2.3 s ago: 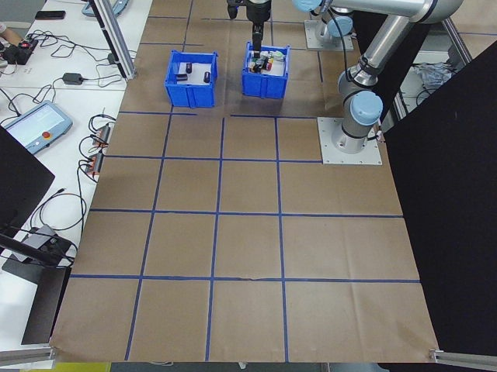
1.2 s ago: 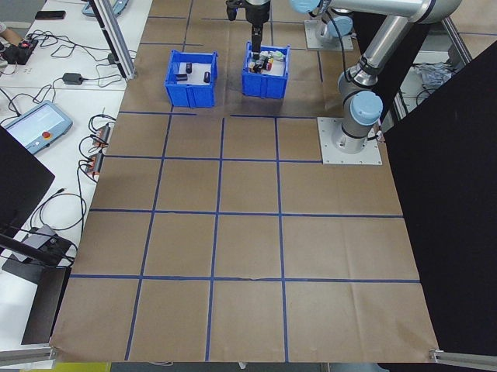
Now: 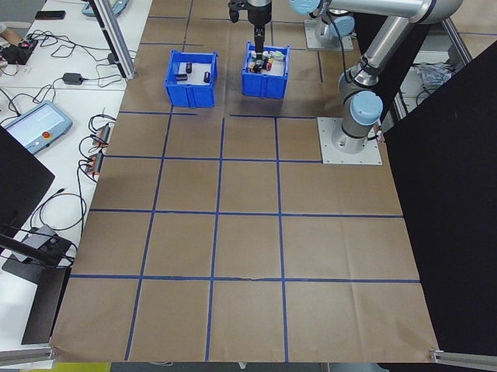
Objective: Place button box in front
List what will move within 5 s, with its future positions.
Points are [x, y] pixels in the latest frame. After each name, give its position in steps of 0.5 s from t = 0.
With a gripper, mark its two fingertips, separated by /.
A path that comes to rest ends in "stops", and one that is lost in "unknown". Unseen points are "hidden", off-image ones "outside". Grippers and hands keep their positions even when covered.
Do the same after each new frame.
blue bin with dark cylinders: [191, 79] [191, 79] [191, 79] [191, 79] [191, 79] [191, 79] [191, 79] [191, 79] [192, 80] [192, 80] [185, 65]
left gripper: outside outside outside [182, 43]/[204, 43] [190, 51]/[212, 51] [200, 60]/[221, 60] [210, 69]/[231, 69] [208, 73]/[229, 73] [207, 76]/[225, 76] [210, 74]/[216, 74] [204, 56]/[209, 56]
right gripper: [259, 60]/[259, 51] [263, 64]/[263, 54] [269, 65]/[268, 55] [276, 63]/[271, 53] [284, 62]/[274, 54] [293, 62]/[277, 55] [301, 61]/[281, 56] [299, 65]/[279, 61] [294, 68]/[277, 66] [283, 67]/[279, 65] [286, 68]/[282, 66]

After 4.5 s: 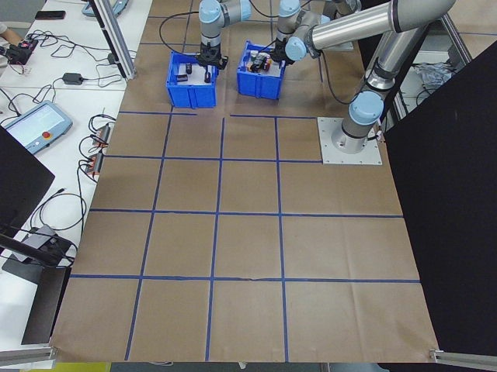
blue bin with colored buttons: [261, 71] [262, 71] [262, 71] [240, 81] [217, 92] [200, 87] [187, 74] [179, 66] [182, 70] stops
blue bin with dark cylinders: [192, 80] [185, 65] [179, 51] [190, 30] [201, 9] [213, 1] [224, 1] [232, 1] [233, 0] hidden hidden
left gripper: [210, 74]/[216, 74] [204, 56]/[209, 56] [198, 39]/[203, 39] outside outside outside outside outside outside outside outside
right gripper: [283, 67]/[279, 65] [286, 68]/[282, 66] [290, 69]/[285, 67] [267, 79]/[262, 77] [243, 89]/[238, 87] [225, 83]/[220, 82] [209, 69]/[205, 68] [201, 59]/[194, 56] [206, 55]/[193, 51] [216, 47]/[199, 40] [234, 44]/[223, 35]

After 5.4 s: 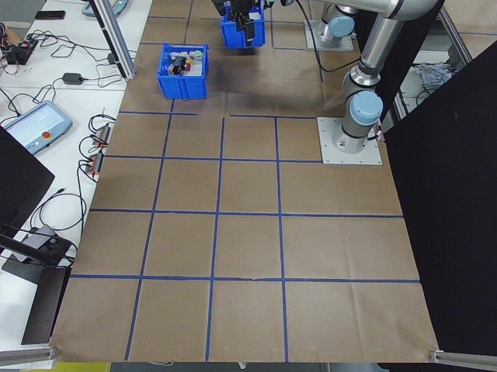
blue bin with dark cylinders: [243, 26] [248, 38] [254, 50] [256, 57] [256, 61] stops
left gripper: [260, 13]/[264, 13] [266, 26]/[270, 26] [272, 39]/[277, 39] [274, 47]/[279, 47] [273, 50]/[279, 50] [270, 50]/[281, 50] [266, 50]/[282, 50] outside outside outside outside
right gripper: [249, 45]/[245, 35] [258, 51]/[255, 41] [266, 56]/[266, 46] stops

